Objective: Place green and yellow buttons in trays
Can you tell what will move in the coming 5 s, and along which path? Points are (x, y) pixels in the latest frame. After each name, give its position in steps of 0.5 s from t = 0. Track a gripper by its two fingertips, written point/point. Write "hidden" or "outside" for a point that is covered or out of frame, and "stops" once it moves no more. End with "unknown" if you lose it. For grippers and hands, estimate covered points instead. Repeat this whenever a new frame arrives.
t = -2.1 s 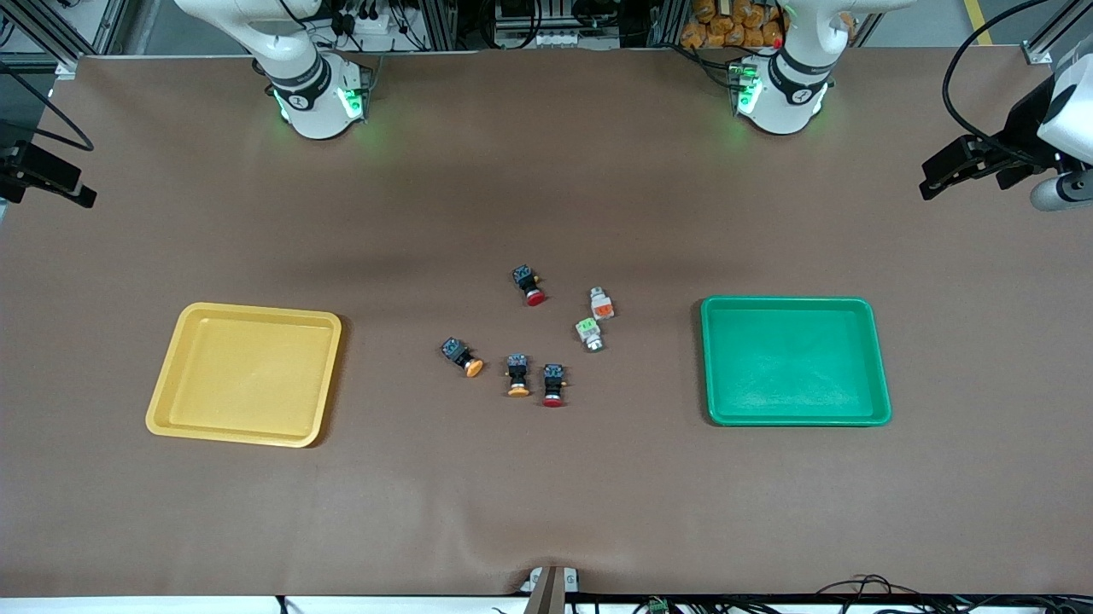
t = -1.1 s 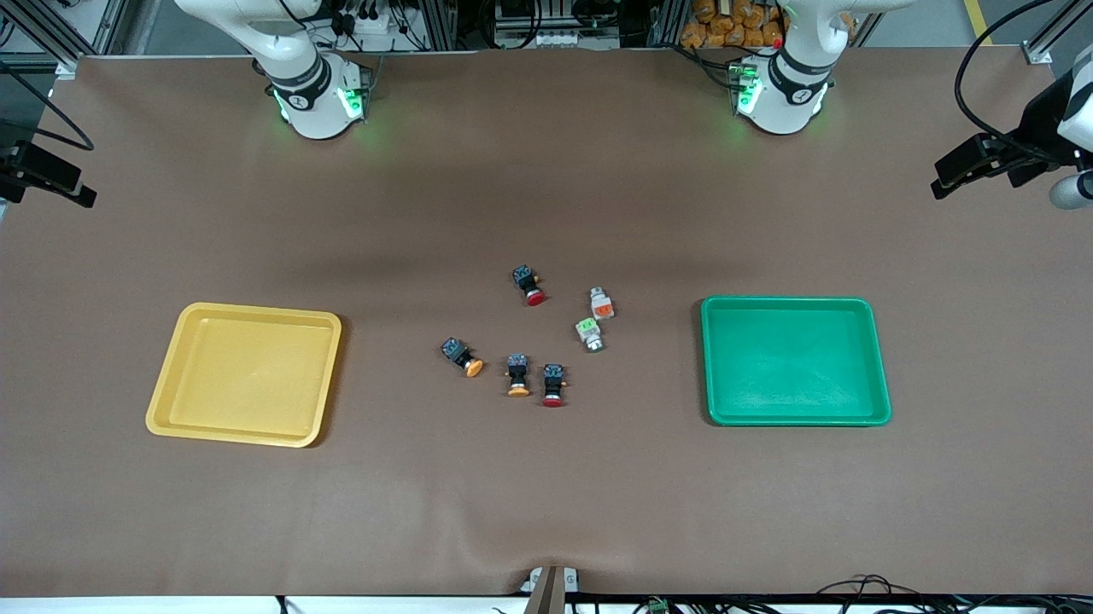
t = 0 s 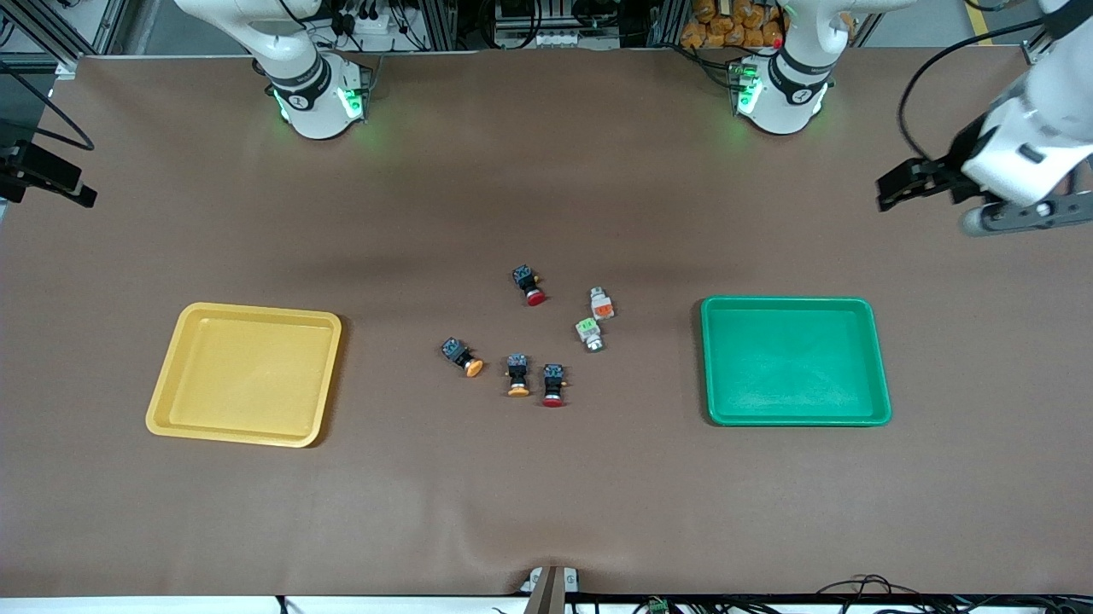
white button with orange block: (601, 304) (601, 304) (601, 304) (601, 304) (601, 304) hidden hidden hidden hidden hidden (796, 353)
robot's left gripper: (884, 207)/(951, 198) (793, 244)/(852, 235) (671, 272)/(722, 260) (602, 285)/(647, 273) (578, 292)/(621, 281) (577, 296)/(617, 287) (585, 300)/(606, 295) (602, 301)/(615, 298) (639, 300)/(654, 295) (712, 331)/(726, 325) (773, 343)/(786, 336)
robot's right gripper: (25, 196)/(92, 201) (25, 196)/(92, 200) (26, 196)/(92, 200) (24, 196)/(91, 200) (25, 196)/(92, 200) (25, 196)/(92, 200) (25, 196)/(92, 200) (25, 196)/(92, 200) (29, 197)/(96, 200) (64, 212)/(130, 212) (250, 289)/(309, 282)

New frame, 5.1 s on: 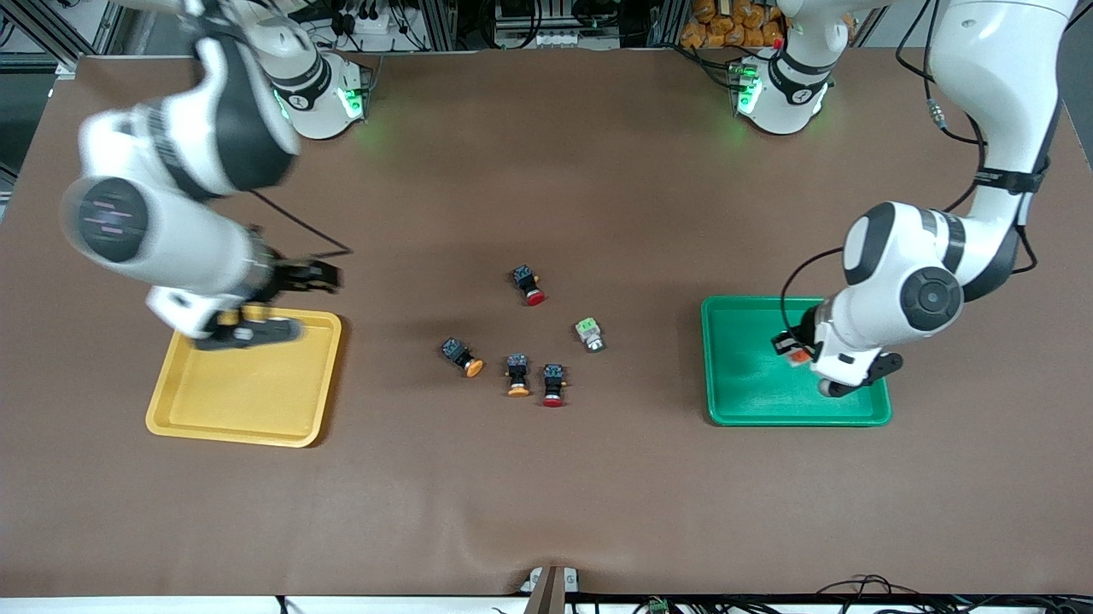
white button with orange block: (796, 353) (839, 358) hidden hidden (833, 355) stops
black button with yellow cap: (517, 375) (517, 375) (517, 375) (517, 375) (517, 375) (496, 378) (412, 389) (327, 400) (250, 404) (277, 406) hidden
robot's left gripper: (779, 343)/(792, 336) (829, 348)/(842, 343) (825, 356)/(859, 344) (757, 359)/(798, 341) (670, 352)/(709, 327) (646, 351)/(684, 325) (619, 345)/(658, 321) (586, 339)/(624, 317) (575, 341)/(611, 318) (570, 342)/(604, 320) (576, 339)/(599, 325)
robot's right gripper: (269, 293)/(327, 286) (385, 312)/(438, 312) (446, 341)/(493, 342) (495, 359)/(539, 353) (501, 366)/(537, 362) (511, 373)/(530, 370) (474, 380)/(494, 377) (334, 402)/(354, 396) (239, 401)/(257, 391) (262, 410)/(300, 382) (346, 399)/(378, 362)

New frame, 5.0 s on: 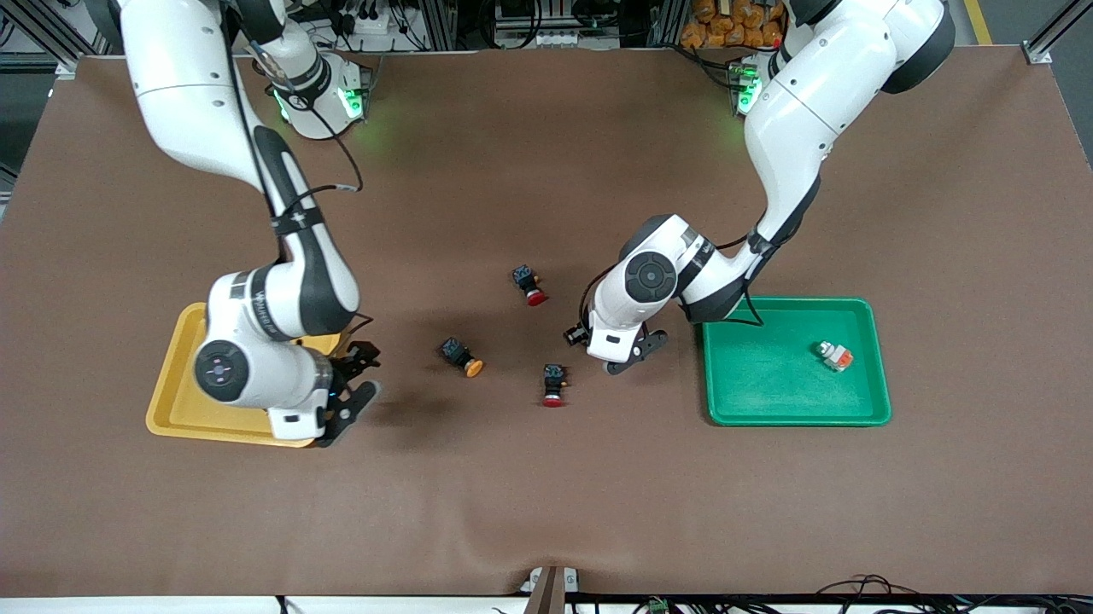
black button with yellow cap: (463, 356) (463, 356) (463, 356) (463, 356) (446, 364) (396, 389) (277, 382) (249, 373) stops
robot's left gripper: (575, 340)/(599, 324) (580, 338)/(595, 328) (611, 349)/(626, 337) (715, 351)/(732, 340) (766, 354)/(784, 345) (753, 356)/(778, 343) (783, 371)/(825, 348) (833, 370)/(885, 351) (889, 336)/(952, 319) (899, 294)/(970, 282) (932, 260)/(1003, 255)
robot's right gripper: (343, 400)/(375, 362) (396, 386)/(424, 349) (452, 370)/(481, 335) (444, 371)/(472, 337) (447, 367)/(465, 346) (390, 390)/(406, 376) (264, 382)/(281, 368) (210, 362)/(234, 342) (158, 334)/(199, 304) (132, 278)/(187, 260) (91, 234)/(155, 231)

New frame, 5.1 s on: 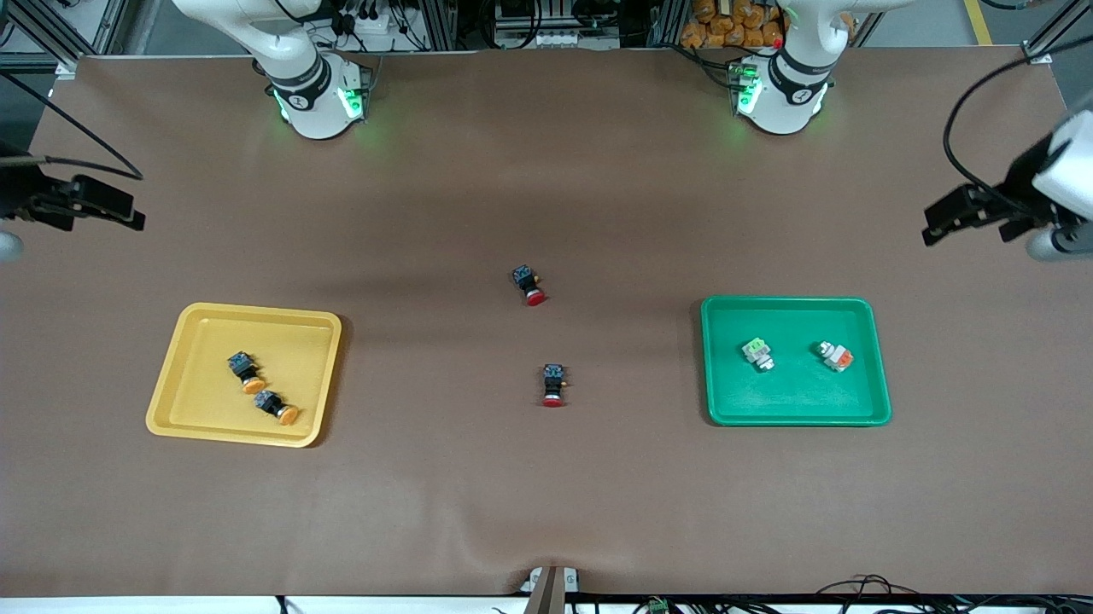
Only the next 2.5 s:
robot's left gripper: (929, 244)/(1000, 239) (904, 198)/(974, 195) (909, 191)/(980, 188) (914, 189)/(985, 186) stops
robot's right gripper: (76, 225)/(142, 224) (54, 202)/(123, 201) stops

